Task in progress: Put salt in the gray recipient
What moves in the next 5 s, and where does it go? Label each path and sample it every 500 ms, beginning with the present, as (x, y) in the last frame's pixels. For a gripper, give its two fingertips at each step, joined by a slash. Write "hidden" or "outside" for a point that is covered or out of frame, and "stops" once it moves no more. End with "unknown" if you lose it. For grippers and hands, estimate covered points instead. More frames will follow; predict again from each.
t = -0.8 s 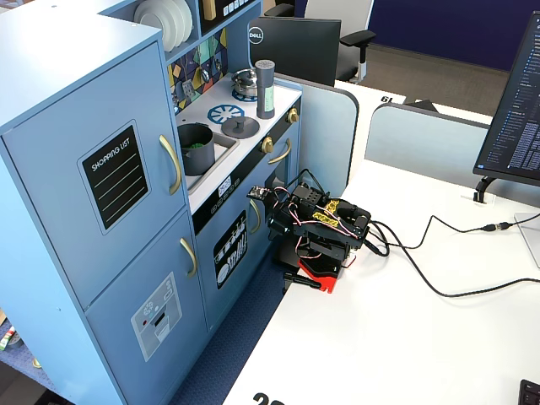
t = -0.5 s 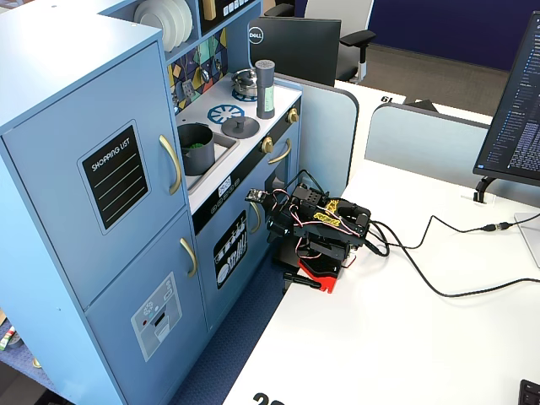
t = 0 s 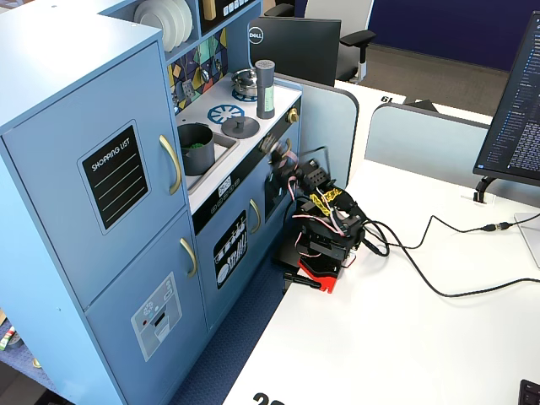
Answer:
gray cylindrical salt shaker: (265, 89) (265, 89) (265, 89) (260, 87) (242, 73) (215, 85) (194, 101) (185, 108) (186, 116) (194, 96) (212, 72)
black robot gripper: (267, 186)/(273, 187) (269, 103)/(287, 104) (253, 98)/(277, 94) (242, 87)/(267, 84) (227, 69)/(248, 71) (204, 73)/(214, 89) (187, 85)/(189, 110) (178, 93)/(180, 119) (177, 103)/(180, 127) (185, 87)/(190, 106) (201, 67)/(213, 80)

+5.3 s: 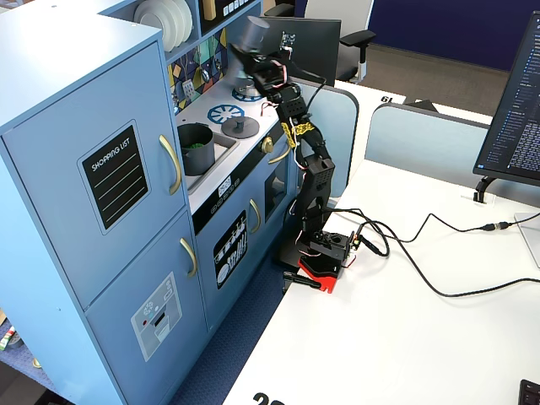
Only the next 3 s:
gray cylindrical salt shaker: (245, 51) (264, 71) (266, 82) (263, 89) stops
black robot gripper: (230, 46)/(251, 53) (250, 68)/(270, 69) (253, 80)/(273, 79) (251, 87)/(271, 85) (251, 89)/(273, 88) (257, 117)/(276, 111) (264, 198)/(269, 199)

